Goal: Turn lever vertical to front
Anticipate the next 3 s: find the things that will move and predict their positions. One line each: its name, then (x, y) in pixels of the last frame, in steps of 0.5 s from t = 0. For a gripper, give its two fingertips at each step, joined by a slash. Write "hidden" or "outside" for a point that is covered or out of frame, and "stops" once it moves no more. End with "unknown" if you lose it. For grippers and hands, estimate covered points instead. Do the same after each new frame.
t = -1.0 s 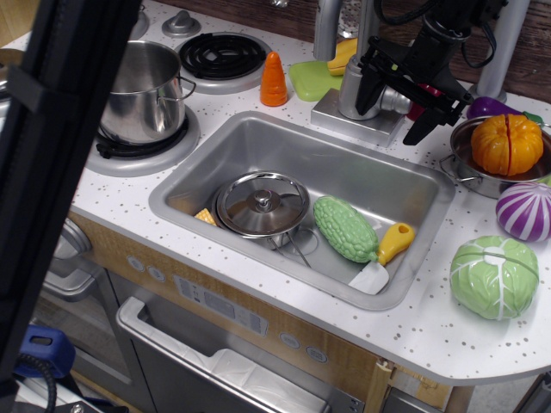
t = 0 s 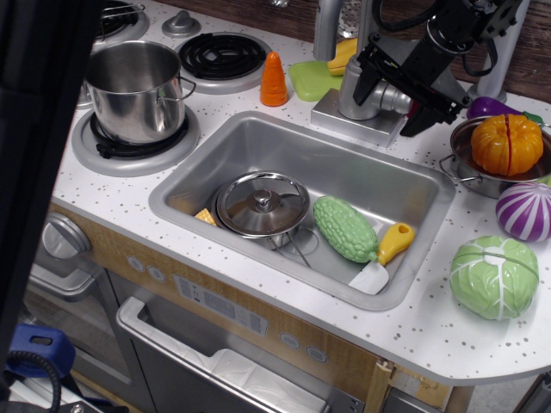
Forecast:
grey faucet lever: (409, 78) (409, 78) (409, 78) (409, 78) (403, 85) (396, 97) (393, 106)
black robot gripper: (358, 103)/(405, 134) (374, 70)/(421, 101) (379, 55)/(427, 84) (391, 63)/(423, 84) (381, 90)/(411, 106) (371, 119)/(399, 132) (365, 137)/(399, 151)

